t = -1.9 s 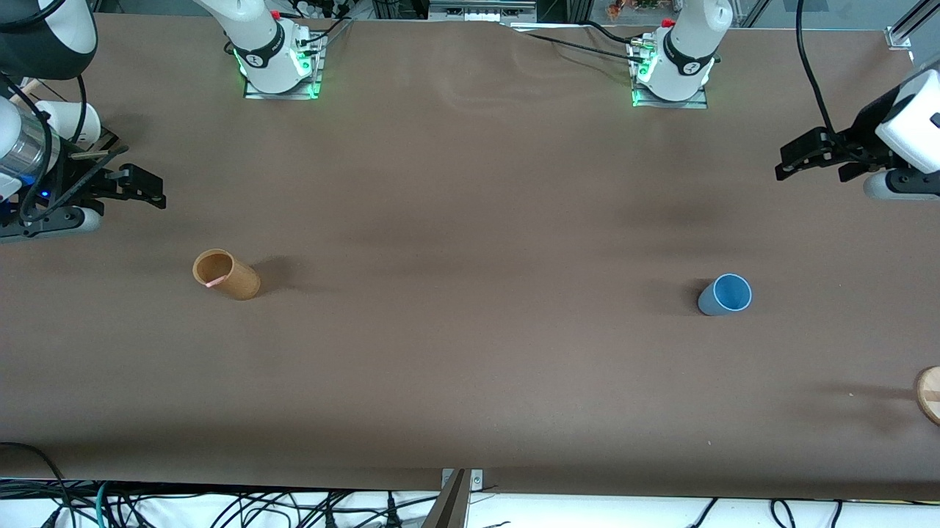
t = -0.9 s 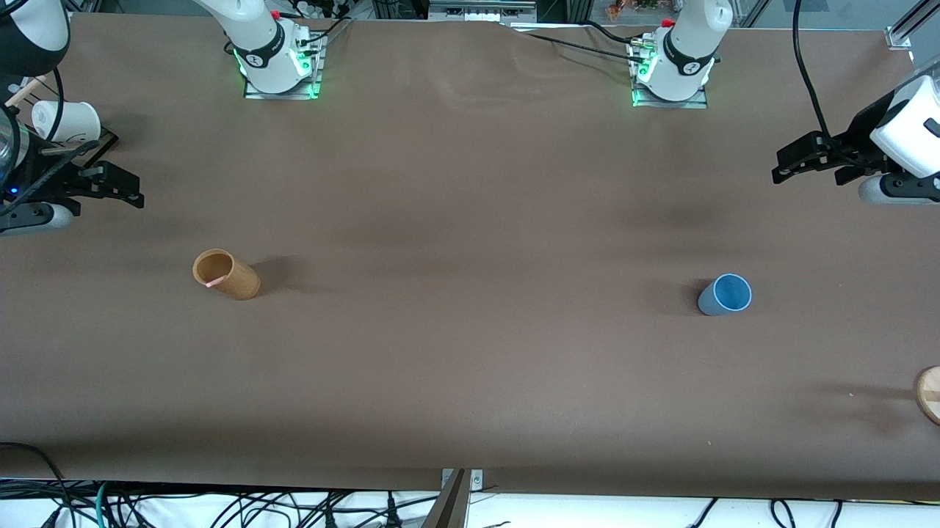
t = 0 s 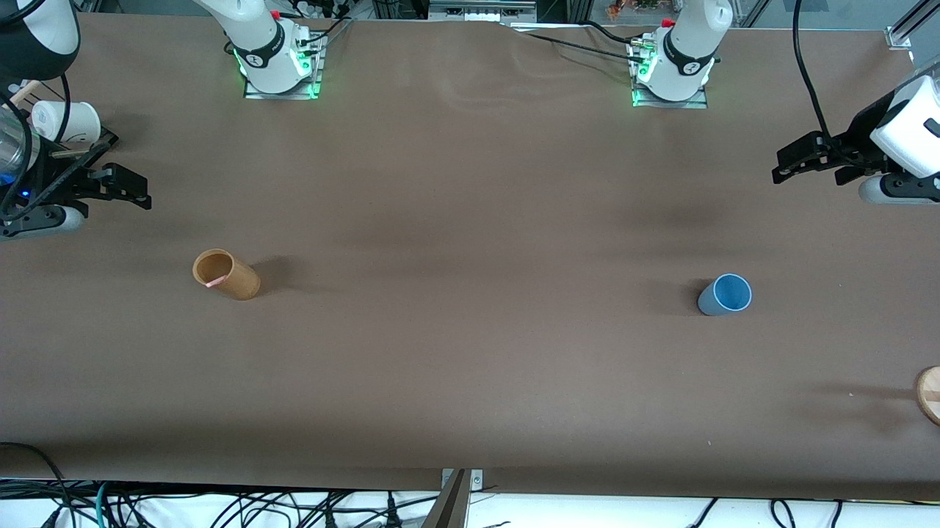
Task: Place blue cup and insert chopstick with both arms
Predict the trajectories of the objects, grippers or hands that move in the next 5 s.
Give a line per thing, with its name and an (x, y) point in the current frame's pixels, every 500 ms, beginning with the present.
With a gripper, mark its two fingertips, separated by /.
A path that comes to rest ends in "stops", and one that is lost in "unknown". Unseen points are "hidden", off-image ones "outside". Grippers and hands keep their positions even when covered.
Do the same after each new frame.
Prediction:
robot's left gripper: (776, 177)/(834, 178) (776, 177)/(834, 178) (775, 177)/(833, 178) (775, 177)/(833, 178) (773, 188)/(829, 188) (729, 230)/(779, 230) (700, 263)/(746, 264) (691, 282)/(733, 283) (689, 288)/(731, 289) (687, 298)/(715, 299) (707, 296)/(710, 296)
robot's right gripper: (89, 212)/(147, 204) (95, 213)/(153, 204) (121, 218)/(177, 206) (122, 220)/(177, 205) (130, 234)/(184, 218) (135, 248)/(188, 233) (147, 258)/(198, 243) (180, 286)/(225, 274) (199, 297)/(235, 286) (206, 288)/(237, 279) (212, 287)/(231, 281)

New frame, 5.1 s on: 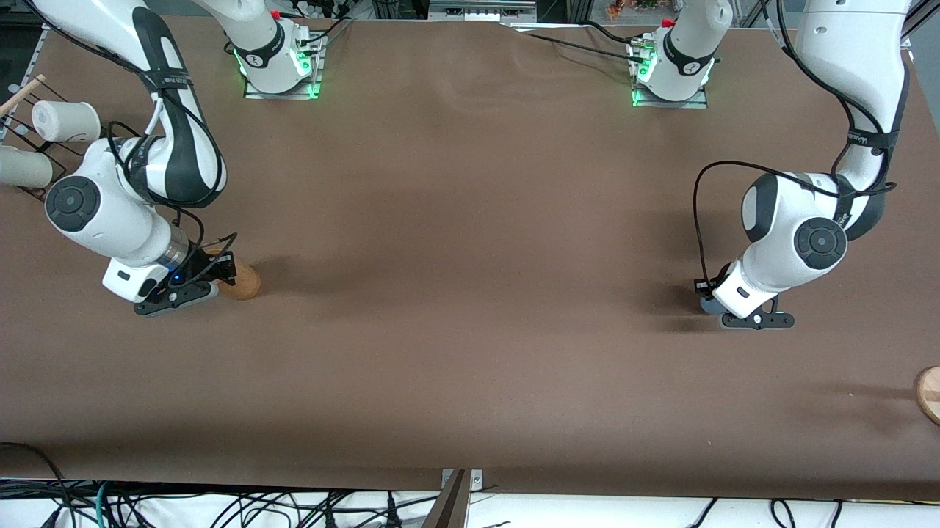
blue cup: (724, 295) hidden hidden hidden hidden hidden hidden (488, 252) stops
pink chopstick: hidden hidden hidden hidden (201, 246) (302, 251) (403, 256) (480, 260) hidden hidden (482, 265)
robot's left gripper: (707, 296)/(709, 296) (594, 280)/(596, 280) (484, 256)/(486, 255) (471, 260)/(473, 259) (456, 269)/(478, 257) (509, 244)/(557, 233) (748, 238)/(810, 240) (794, 189)/(862, 191) (804, 183)/(868, 183) (789, 176)/(852, 181) (798, 177)/(861, 181)
robot's right gripper: (212, 287)/(231, 281) (218, 283)/(226, 281) (216, 286)/(220, 285) (184, 270)/(189, 269) (187, 256)/(192, 254) (307, 246)/(311, 245) (400, 255)/(405, 255) (469, 261)/(473, 262) (475, 261)/(479, 261) (442, 257)/(476, 261) (299, 258)/(353, 257)

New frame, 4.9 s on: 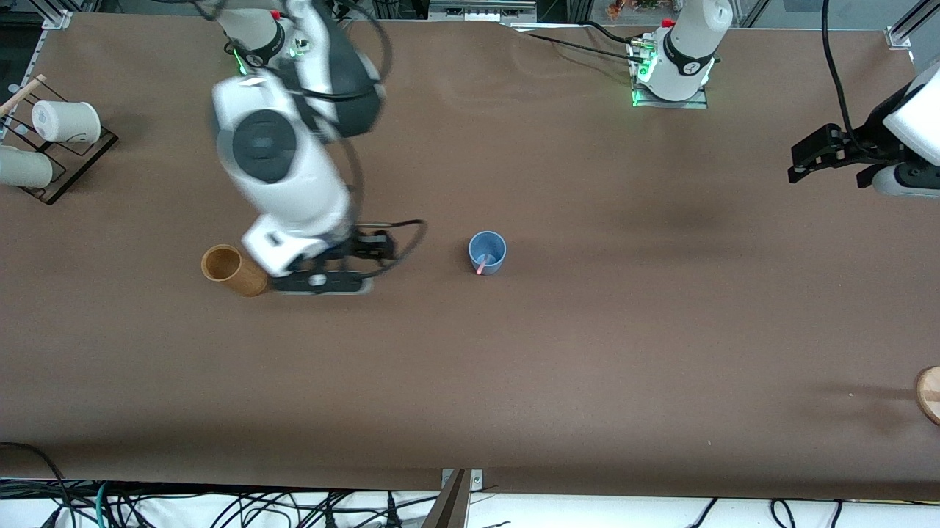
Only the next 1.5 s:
robot's right gripper: (326, 260)/(378, 261) (193, 229)/(249, 226) (160, 170)/(216, 165) (154, 171)/(211, 165)

